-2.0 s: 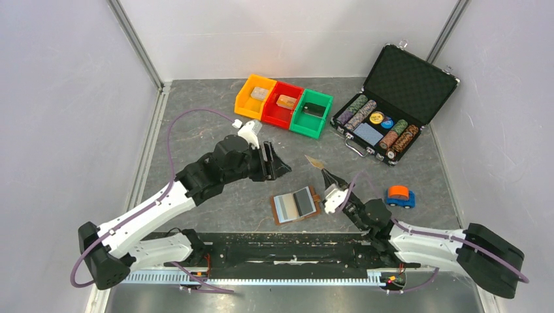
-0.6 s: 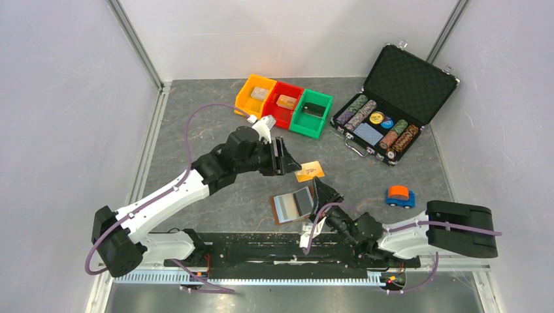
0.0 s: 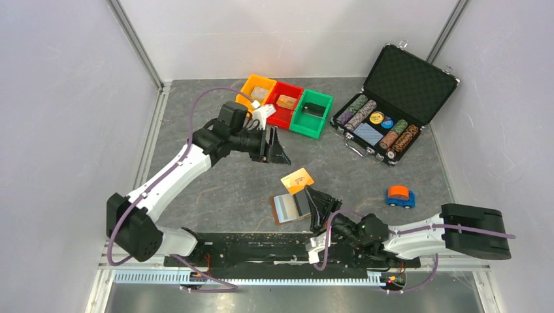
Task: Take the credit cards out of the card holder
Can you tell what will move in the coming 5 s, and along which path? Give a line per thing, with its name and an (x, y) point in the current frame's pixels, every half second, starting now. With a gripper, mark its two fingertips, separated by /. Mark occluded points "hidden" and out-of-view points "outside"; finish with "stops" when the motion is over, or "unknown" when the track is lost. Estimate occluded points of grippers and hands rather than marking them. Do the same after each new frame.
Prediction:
orange credit card: (297, 181) (291, 188) (288, 190) (286, 187) (284, 183) (283, 178) (291, 164) (298, 153) (302, 148) (302, 148) (294, 131)
robot's left gripper: (281, 161)/(290, 163) (286, 174)/(293, 175) (291, 184)/(292, 184) (291, 182)/(291, 182) (286, 172)/(286, 172) (287, 174)/(287, 174) (279, 160)/(286, 164) (281, 148)/(284, 148) (286, 144)/(288, 143) (289, 145)/(289, 145) (283, 128)/(283, 128)
robot's right gripper: (303, 188)/(303, 188) (297, 195)/(297, 195) (294, 197)/(294, 197) (293, 197)/(296, 191) (292, 173)/(299, 163) (293, 178)/(293, 177) (299, 172)/(299, 172) (308, 156)/(308, 156) (310, 155)/(310, 155) (309, 155)/(310, 155) (308, 166)/(318, 162)

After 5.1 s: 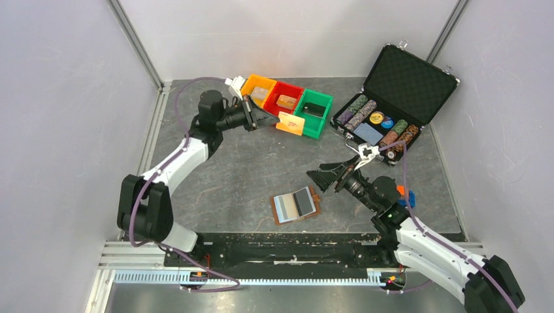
orange credit card: (290, 124) (275, 105) (277, 99) (281, 97) (285, 96) (286, 98) stops
robot's left gripper: (279, 120)/(279, 120) (267, 100)/(267, 100) (272, 94)/(272, 94) (276, 96)/(276, 96) (279, 91)/(279, 91) (283, 89)/(283, 88) (282, 89)/(284, 88) (273, 85)/(277, 83) (263, 134)/(271, 132) (268, 187)/(274, 187) (279, 204)/(281, 204)
robot's right gripper: (308, 170)/(320, 164) (310, 181)/(325, 173) (307, 179)/(324, 172) (304, 176)/(322, 170) (302, 172)/(320, 166) (302, 168)/(320, 163) (303, 167)/(321, 162) (308, 169)/(329, 166) (304, 185)/(320, 180) (294, 197)/(299, 195) (293, 199)/(297, 198)

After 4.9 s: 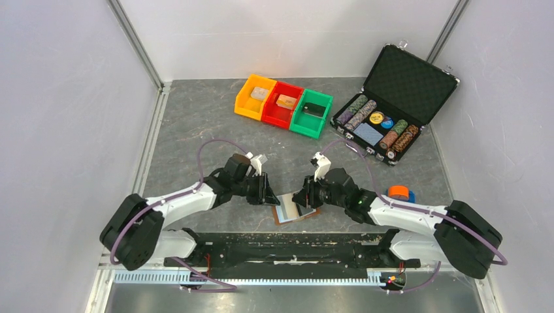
robot's left gripper: (276, 203)/(279, 203) (280, 206)/(281, 206) (279, 210)/(280, 210) (279, 210)/(280, 210) (279, 210)/(280, 210) (276, 208)/(278, 208) (288, 207)/(292, 207) (283, 197)/(288, 197) (281, 194)/(287, 195) (291, 197)/(295, 197) (291, 205)/(294, 205)
robot's right gripper: (293, 199)/(297, 197) (295, 206)/(300, 204) (294, 209)/(298, 208) (294, 212)/(296, 211) (295, 210)/(295, 210) (304, 206)/(306, 205) (307, 206)/(308, 206) (306, 207)/(307, 207) (294, 211)/(295, 211) (299, 203)/(300, 203) (305, 200)/(306, 200)

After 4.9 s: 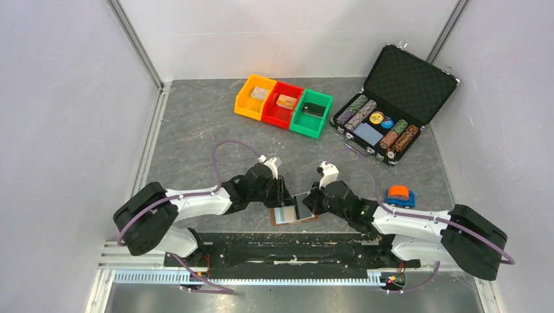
black credit card: (302, 207) (302, 207) (302, 207) (302, 207) (302, 208) (301, 208) (299, 207) (296, 206) (292, 204) (288, 198) (290, 190)
robot's left gripper: (292, 203)/(295, 203) (291, 206)/(295, 206) (292, 205)/(296, 205) (294, 207)/(298, 206) (293, 208)/(298, 207) (295, 208)/(300, 207) (296, 208)/(297, 208) (294, 208)/(294, 208) (287, 204)/(287, 204) (283, 199)/(283, 199) (285, 189)/(285, 189)
robot's right gripper: (304, 200)/(305, 200) (310, 205)/(310, 205) (310, 205)/(310, 205) (310, 205)/(310, 205) (310, 205)/(310, 205) (309, 205)/(309, 205) (309, 205)/(309, 205) (310, 205)/(310, 205) (312, 205)/(312, 205) (302, 190)/(307, 184) (305, 195)/(309, 185)

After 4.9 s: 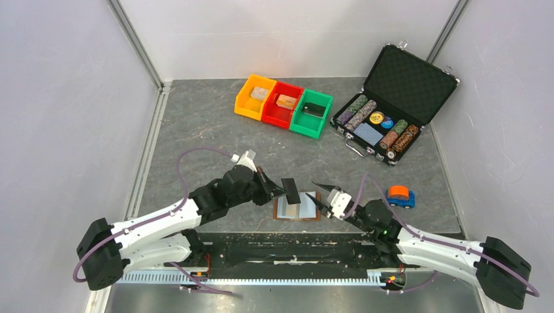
black credit card: (291, 191) (288, 189) (288, 191) (287, 191) (289, 186) (296, 175) (301, 171) (311, 153) (321, 122) (314, 108) (311, 105)
robot's left gripper: (286, 191)/(286, 191) (284, 189)/(284, 189) (283, 191)/(283, 191) (283, 192)/(283, 192) (281, 192)/(282, 190) (270, 192)/(278, 182) (268, 186)/(280, 184) (258, 171)/(279, 175) (245, 166)/(269, 176) (240, 168)/(263, 181) (238, 168)/(261, 180)
robot's right gripper: (305, 193)/(311, 183) (301, 203)/(304, 192) (298, 203)/(300, 193) (295, 199)/(296, 197) (296, 194)/(296, 194) (305, 180)/(305, 180) (309, 180)/(309, 180) (319, 157)/(319, 157) (328, 128)/(328, 128) (319, 111)/(319, 111) (318, 109)/(318, 109)

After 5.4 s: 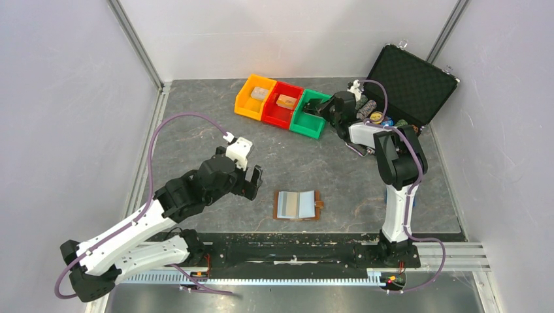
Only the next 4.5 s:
robot's left gripper: (238, 168)/(261, 180) (237, 168)/(260, 179) (235, 167)/(259, 178) (231, 165)/(256, 175) (224, 163)/(250, 172) (224, 163)/(250, 172) (241, 174)/(264, 182) (258, 194)/(276, 198) (269, 202)/(281, 201) (277, 203)/(287, 202)
robot's right gripper: (320, 106)/(320, 106) (319, 103)/(321, 104) (323, 94)/(327, 98) (323, 99)/(329, 102) (308, 162)/(315, 162) (298, 191)/(304, 189) (299, 206)/(303, 205) (306, 206)/(307, 206) stops

